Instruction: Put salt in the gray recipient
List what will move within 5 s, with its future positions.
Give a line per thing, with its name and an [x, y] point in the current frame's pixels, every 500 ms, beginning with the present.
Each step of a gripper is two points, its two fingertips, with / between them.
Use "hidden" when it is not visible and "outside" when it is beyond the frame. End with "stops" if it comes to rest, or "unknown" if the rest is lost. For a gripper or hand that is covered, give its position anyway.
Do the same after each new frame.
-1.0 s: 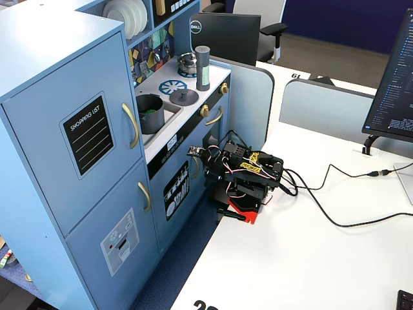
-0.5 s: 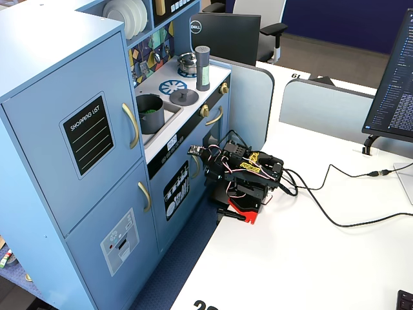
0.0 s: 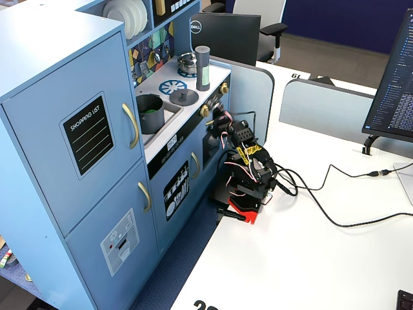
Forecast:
gray salt shaker: [203, 68] [203, 68] [203, 68] [203, 68] [201, 66] [199, 64] [180, 60] [153, 78] [144, 86] [142, 87] [141, 88]
black robot gripper: [207, 131]/[211, 130] [204, 98]/[213, 97] [195, 82]/[211, 80] [189, 76]/[209, 72] [187, 68]/[206, 66] [187, 60]/[203, 59] [173, 53]/[186, 59] [149, 66]/[152, 83] [138, 72]/[136, 91] [136, 75]/[133, 92] [135, 78]/[132, 94]

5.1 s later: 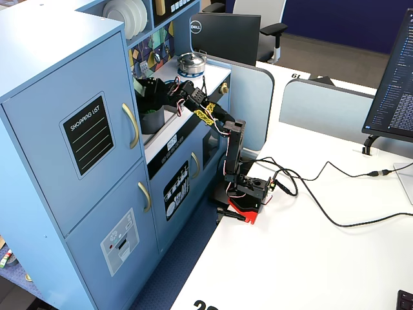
gray salt shaker: [141, 88] [138, 81] [137, 76] [176, 56] [197, 57] [202, 61] [203, 66] [204, 67] stops
black robot gripper: [135, 78]/[132, 94] [134, 69]/[131, 87] [131, 65]/[131, 83] [168, 48]/[181, 56] [188, 56]/[202, 54] [192, 58]/[207, 57] [192, 62]/[208, 61] [196, 70]/[210, 68] [201, 78]/[213, 76] [206, 87]/[215, 84] [204, 154]/[209, 153]

